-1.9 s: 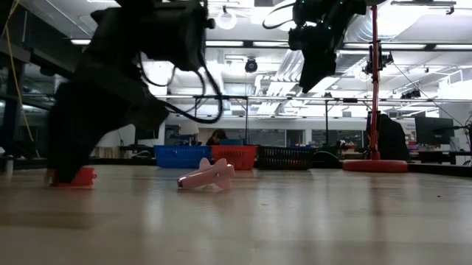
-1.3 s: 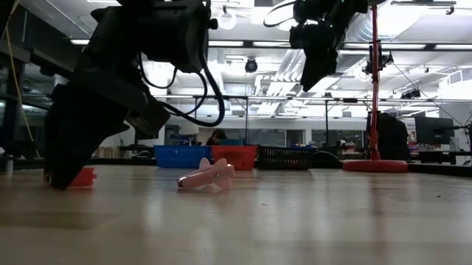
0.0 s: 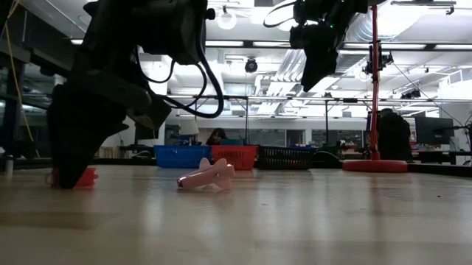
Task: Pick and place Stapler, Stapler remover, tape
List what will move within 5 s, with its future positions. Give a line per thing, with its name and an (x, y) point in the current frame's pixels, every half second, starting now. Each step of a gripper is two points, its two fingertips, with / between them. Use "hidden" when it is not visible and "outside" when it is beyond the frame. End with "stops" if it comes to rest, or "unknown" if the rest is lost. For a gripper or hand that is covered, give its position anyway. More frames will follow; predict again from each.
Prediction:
red staple remover: (72, 177) (76, 177) (139, 132) (202, 88) (265, 43) (271, 41) (273, 39) (274, 39) (275, 40) (276, 43) (280, 53)
robot's left gripper: (66, 191)/(71, 195) (79, 186)/(81, 188) (196, 128)/(200, 129) (247, 68)/(250, 68) (260, 52)/(264, 51) (269, 46)/(273, 45) (269, 46)/(273, 45) (273, 43)/(277, 42) (274, 43)/(278, 41) (273, 43)/(277, 42) (266, 46)/(275, 43)
robot's right gripper: (303, 86)/(305, 91) (305, 85)/(306, 91) (303, 63)/(297, 75) (305, 37)/(292, 49) (282, 26)/(271, 34) (282, 33)/(272, 39) (281, 35)/(274, 39) (281, 36)/(275, 39) (279, 39)/(277, 40) (279, 40)/(277, 41) (283, 50)/(281, 50)

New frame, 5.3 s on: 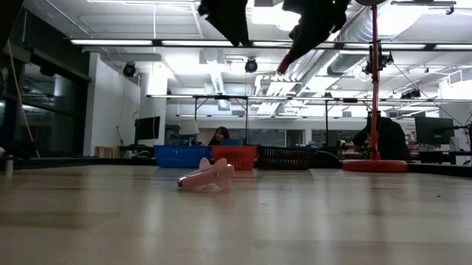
red staple remover: (286, 64) (295, 84) (286, 116) (280, 137) (280, 142) hidden hidden hidden hidden hidden hidden
robot's left gripper: (238, 46)/(245, 45) (222, 47)/(230, 48) (216, 49)/(223, 51) (216, 50)/(223, 51) (209, 53)/(215, 53) (188, 53)/(193, 53) (162, 42)/(171, 37) outside outside outside outside
robot's right gripper: (287, 63)/(286, 64) (295, 82)/(296, 83) (284, 112)/(286, 113) (280, 141)/(282, 142) (278, 141)/(281, 142) (278, 141)/(283, 142) (284, 137)/(291, 139) (284, 112)/(288, 119) (289, 90)/(290, 98) (298, 43)/(298, 58) (307, 21)/(308, 40)

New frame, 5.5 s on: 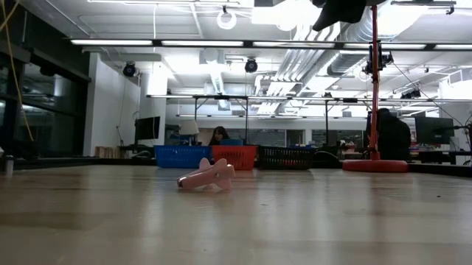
robot's right gripper: (316, 8)/(316, 30) (322, 2)/(321, 27) outside/(324, 24) (327, 0)/(325, 25) (325, 1)/(324, 25) (322, 5)/(321, 26) (298, 8)/(293, 20) (265, 3)/(259, 12) outside outside outside

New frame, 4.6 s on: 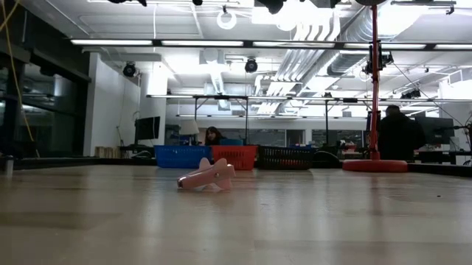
teal staple remover: hidden hidden hidden hidden hidden hidden (260, 54) (274, 86) (281, 121) (284, 148) hidden
robot's left gripper: outside outside outside outside outside outside outside outside outside (234, 32)/(238, 26) (221, 59)/(226, 54)
robot's right gripper: outside outside outside outside outside outside (252, 49)/(254, 52) (284, 96)/(285, 97) (286, 138)/(288, 138) (284, 148)/(288, 149) (283, 148)/(288, 150)

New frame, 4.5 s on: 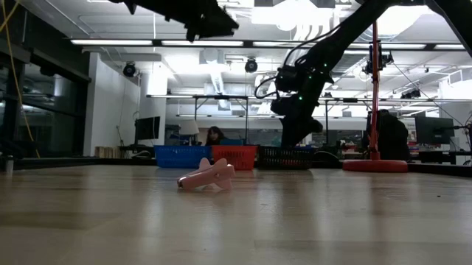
robot's left gripper: (234, 32)/(238, 26) (221, 59)/(226, 54) (212, 72)/(217, 67) (195, 88)/(196, 81) (167, 97)/(165, 95) (177, 93)/(178, 90) (179, 81)/(183, 76) (174, 66)/(180, 60) (171, 62)/(177, 56) stops
robot's right gripper: (284, 148)/(288, 149) (283, 148)/(288, 150) (286, 139)/(293, 142) (297, 116)/(305, 120) (307, 91)/(315, 96) (280, 108)/(289, 113) (269, 138)/(278, 142) (269, 151)/(278, 155) (272, 155)/(277, 157) (275, 154)/(275, 154) (274, 147)/(274, 147)

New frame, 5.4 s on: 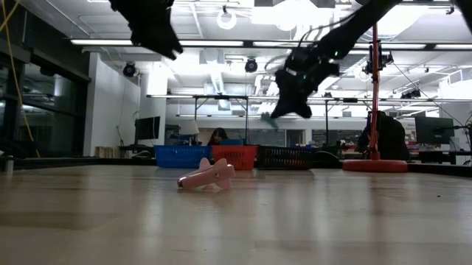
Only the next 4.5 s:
teal staple remover: (269, 120) (254, 47) (244, 6) hidden hidden hidden hidden (225, 15) (197, 65) (182, 111)
robot's left gripper: (175, 59)/(181, 53) (204, 25)/(211, 18) (222, 10)/(229, 2) outside outside outside outside (234, 10)/(237, 7) (198, 69)/(201, 69) (180, 114)/(183, 114)
robot's right gripper: (271, 120)/(271, 120) (259, 49)/(259, 49) outside outside outside outside outside outside (270, 26)/(271, 37) (274, 42)/(278, 49)

